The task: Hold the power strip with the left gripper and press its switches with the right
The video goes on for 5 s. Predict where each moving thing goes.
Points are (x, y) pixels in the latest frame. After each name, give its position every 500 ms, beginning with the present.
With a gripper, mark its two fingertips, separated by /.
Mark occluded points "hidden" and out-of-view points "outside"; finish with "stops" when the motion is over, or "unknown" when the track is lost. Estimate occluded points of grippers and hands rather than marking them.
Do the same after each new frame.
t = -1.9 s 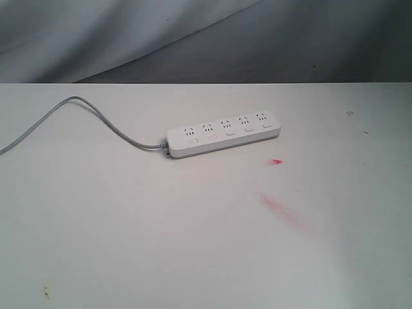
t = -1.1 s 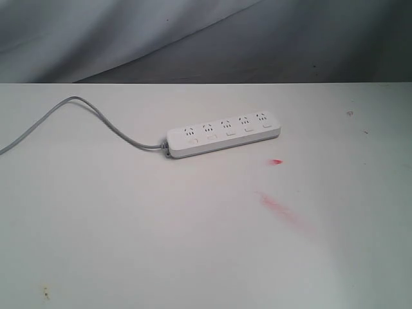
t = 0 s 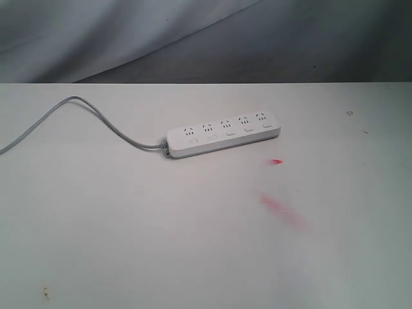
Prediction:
white power strip: (223, 135) (223, 135) (223, 135) (226, 135) (235, 136) stops
robot's left gripper: outside (133, 30)/(133, 30) (192, 124)/(192, 124) (202, 137)/(202, 137) (225, 126)/(225, 126) (230, 131)/(230, 131) (238, 155)/(238, 155) (229, 151)/(229, 151) stops
robot's right gripper: outside outside (298, 68)/(298, 68) (277, 92)/(277, 92) (274, 103)/(274, 103) (274, 106)/(274, 106) (274, 107)/(274, 107) (277, 111)/(277, 111) (280, 121)/(280, 121) (279, 130)/(279, 130) (278, 119)/(278, 119)

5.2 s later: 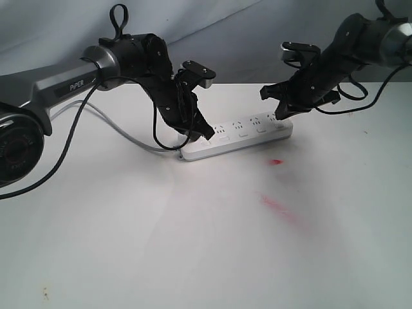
robot's right gripper: (278, 117)/(278, 117) (279, 124)/(279, 124) (279, 127)/(279, 127) (276, 129)/(276, 129) (269, 110)/(269, 110) (259, 117)/(259, 117) (259, 131)/(259, 131) (258, 126)/(258, 126) (261, 129)/(261, 129) (260, 133)/(260, 133) (260, 120)/(260, 120)

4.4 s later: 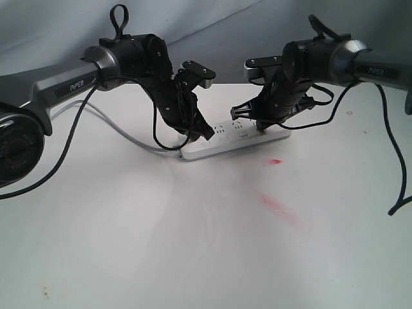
robot's left gripper: (231, 151)/(231, 151) (231, 151)/(231, 151) (231, 151)/(231, 151) (231, 151)/(231, 151) (231, 151)/(231, 151) (231, 151)/(231, 151) (231, 150)/(231, 150) (231, 150)/(231, 150) (231, 150)/(231, 150) (231, 150)/(231, 150) (215, 136)/(215, 136)
robot's right gripper: (260, 133)/(260, 133) (261, 128)/(261, 128) (247, 110)/(247, 110) (243, 127)/(243, 127) (243, 130)/(243, 130) (242, 134)/(242, 134) (241, 137)/(241, 137) (239, 135)/(239, 135) (259, 107)/(259, 107) (280, 106)/(280, 106) (318, 82)/(318, 82)

